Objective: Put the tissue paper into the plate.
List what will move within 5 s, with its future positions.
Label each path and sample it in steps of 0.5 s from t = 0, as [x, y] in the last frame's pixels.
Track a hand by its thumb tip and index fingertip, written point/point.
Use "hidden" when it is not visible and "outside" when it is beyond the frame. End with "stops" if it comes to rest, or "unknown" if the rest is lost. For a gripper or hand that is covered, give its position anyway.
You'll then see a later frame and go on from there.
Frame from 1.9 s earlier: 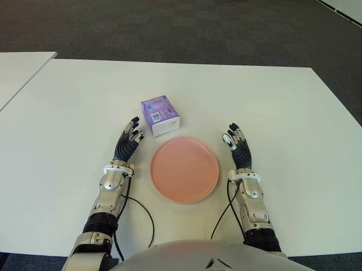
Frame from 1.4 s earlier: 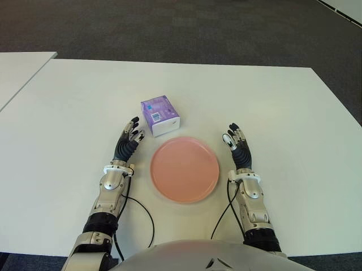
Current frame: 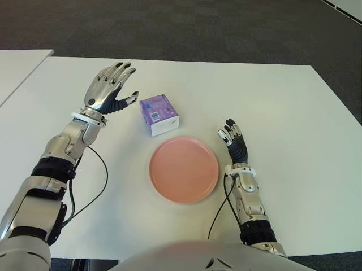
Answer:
hand on the left: [137, 93]/[134, 69] [144, 101]/[146, 73] [146, 112]/[159, 88] [139, 115]/[159, 94] [138, 112]/[160, 94] [138, 110]/[162, 93] [141, 111]/[165, 94] [144, 114]/[168, 98] [144, 117]/[167, 100] [144, 119]/[165, 102] [144, 120]/[163, 104]

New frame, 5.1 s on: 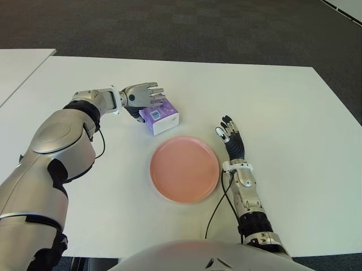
purple tissue pack: [159, 115] [159, 115] [159, 115] [161, 114] [166, 115] [168, 116] stops
hand on the left: [144, 121]/[163, 104] [144, 121]/[163, 104] [144, 121]/[164, 104] [147, 123]/[166, 104] [154, 126]/[170, 106] [159, 130]/[172, 108] stops

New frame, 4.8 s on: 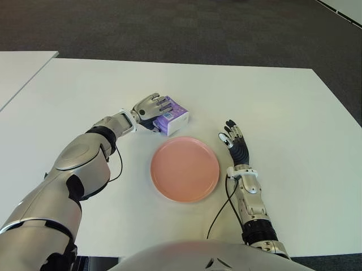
purple tissue pack: [169, 116] [168, 117] [166, 117] [164, 115] [164, 114] [163, 112] [162, 109] [163, 95] [171, 75] [186, 84] [193, 121]
hand on the left: [159, 131]/[172, 109] [160, 130]/[170, 109] [163, 129]/[168, 109] [165, 127]/[164, 108] [164, 125]/[162, 105] [164, 123]/[160, 103] [163, 118]/[158, 98] [165, 105]/[158, 83] [170, 89]/[164, 60] [182, 102]/[182, 69] [183, 135]/[191, 105]

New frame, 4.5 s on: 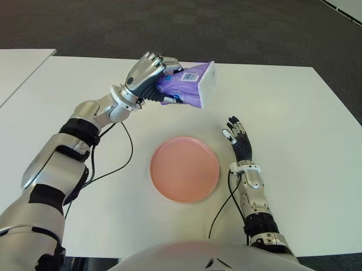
purple tissue pack: [186, 84] [193, 121] [190, 137] [187, 153] [187, 156] [187, 155] [188, 161] [187, 169] [183, 175] [182, 171] [180, 165]
hand on the left: [182, 102]/[182, 69] [183, 135]/[191, 105] [180, 149]/[190, 123] [177, 163]/[190, 141] [177, 166]/[191, 146] [179, 166]/[191, 146] [178, 172]/[191, 150] [175, 179]/[191, 153] [166, 184]/[196, 156] [170, 182]/[197, 151] [173, 176]/[197, 143]

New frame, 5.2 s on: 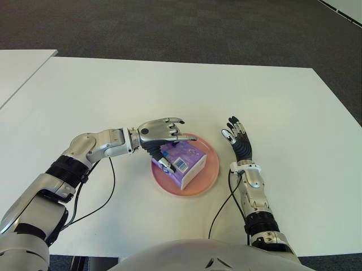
hand on the left: [174, 172]/[196, 139] [170, 120]/[185, 79] [137, 77]/[157, 41] [113, 79]/[140, 60] [115, 95]/[130, 80] [137, 115]/[139, 103] [149, 119]/[146, 107] [158, 123]/[153, 111] [161, 125]/[156, 113] [159, 125]/[153, 112] [156, 123]/[150, 111]

